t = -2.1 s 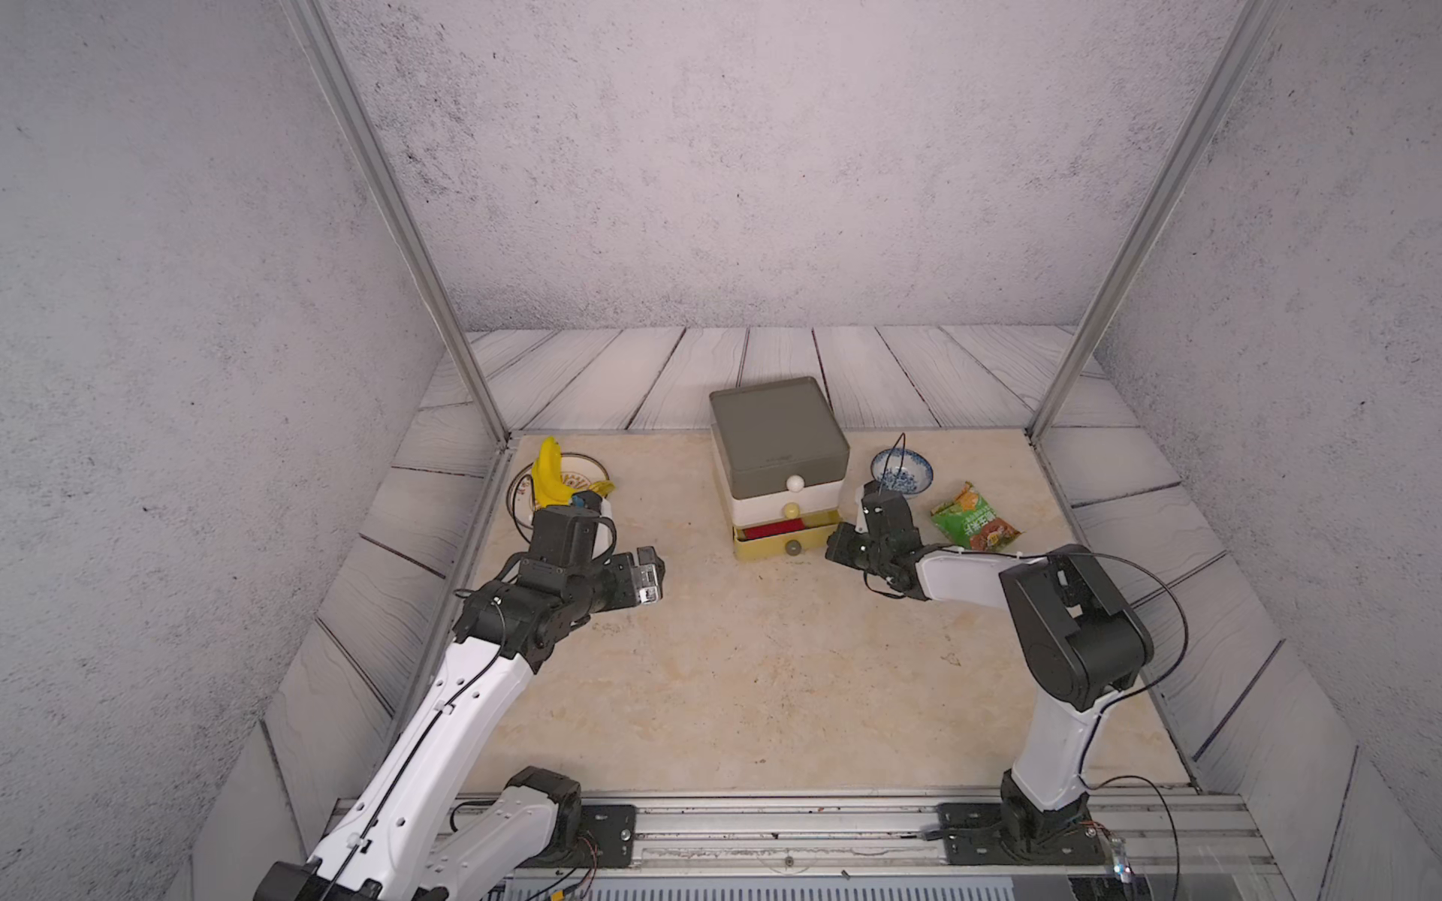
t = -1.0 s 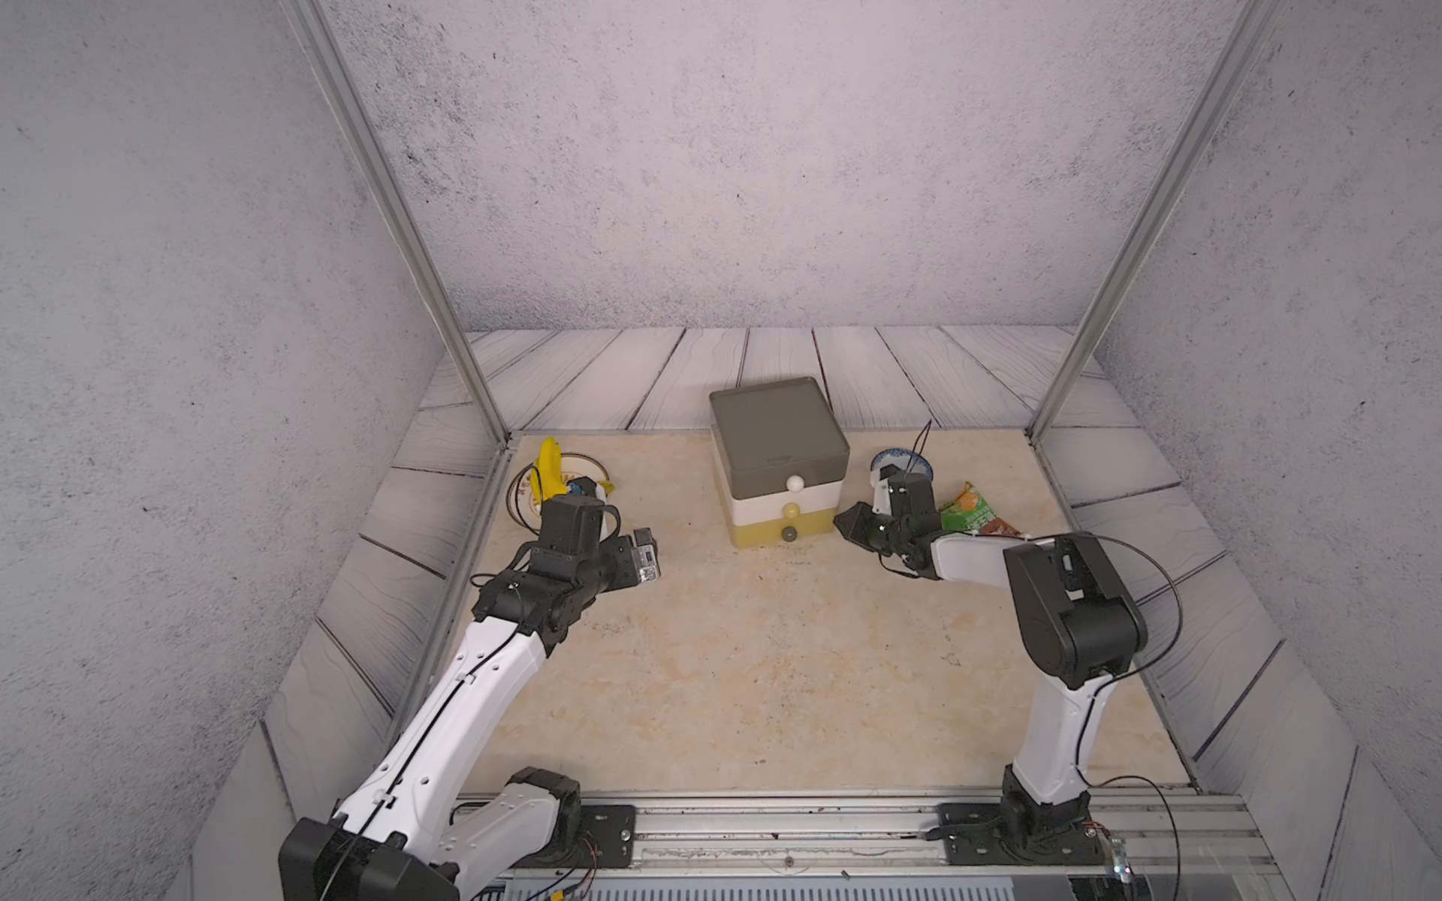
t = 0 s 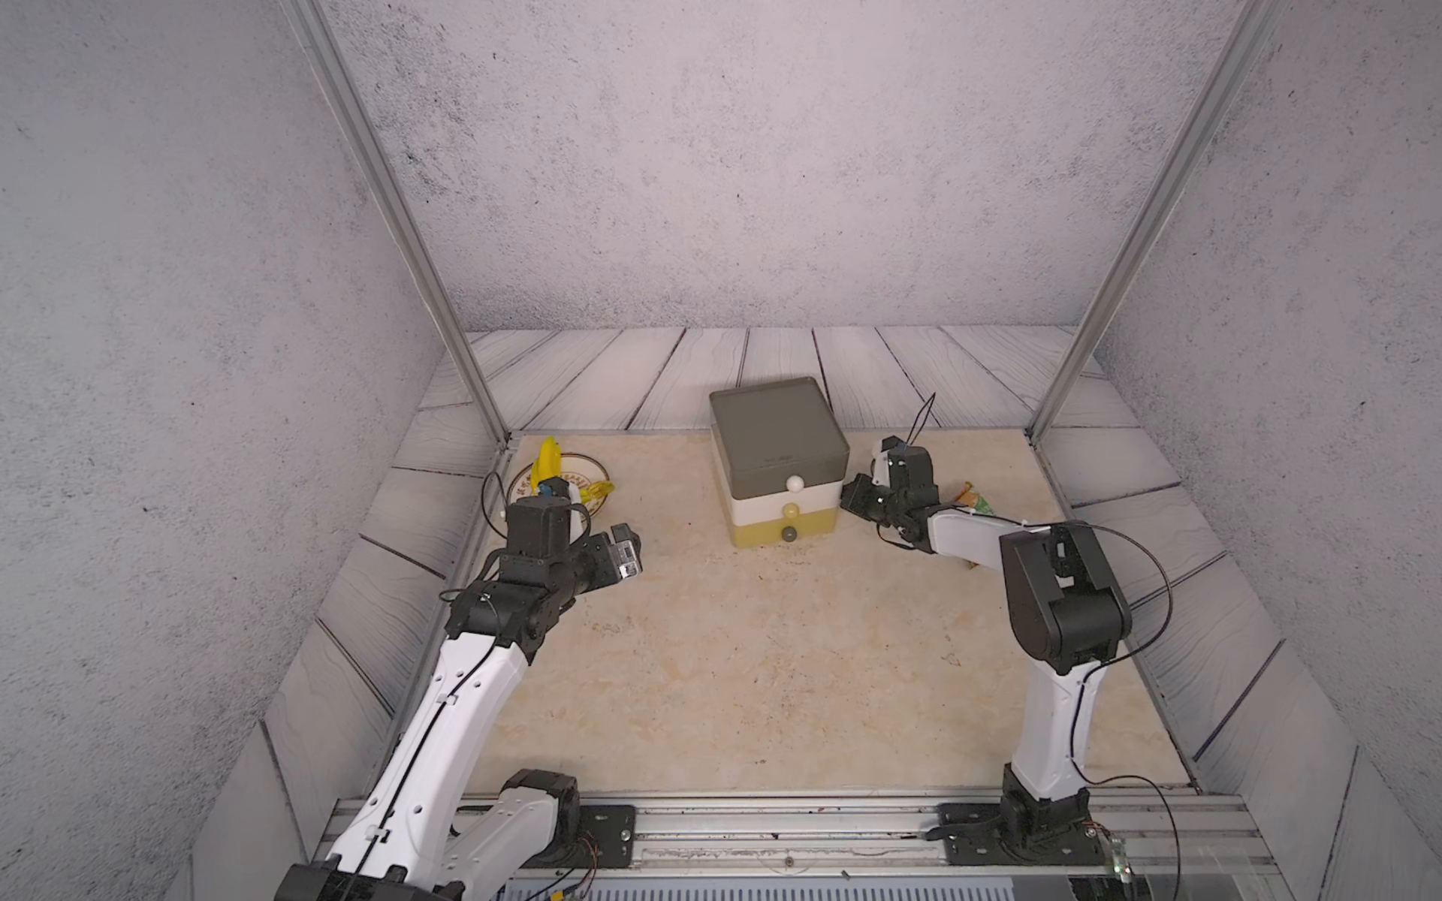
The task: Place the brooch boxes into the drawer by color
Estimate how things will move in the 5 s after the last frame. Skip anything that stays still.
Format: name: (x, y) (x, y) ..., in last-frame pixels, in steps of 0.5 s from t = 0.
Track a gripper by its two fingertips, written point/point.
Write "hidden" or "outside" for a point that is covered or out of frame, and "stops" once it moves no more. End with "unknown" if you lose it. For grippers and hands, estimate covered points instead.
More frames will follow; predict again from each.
robot's left gripper: (580, 558)/(637, 540) (576, 557)/(633, 539) (552, 539)/(612, 526) (529, 577)/(585, 564) (531, 553)/(586, 542) (536, 560)/(591, 549) (544, 558)/(598, 550) stops
robot's right gripper: (836, 492)/(837, 492) (835, 494)/(843, 498) (885, 470)/(928, 477) (993, 498)/(1055, 517) (976, 542)/(1034, 559) (960, 543)/(1017, 553) (948, 553)/(1005, 560) stops

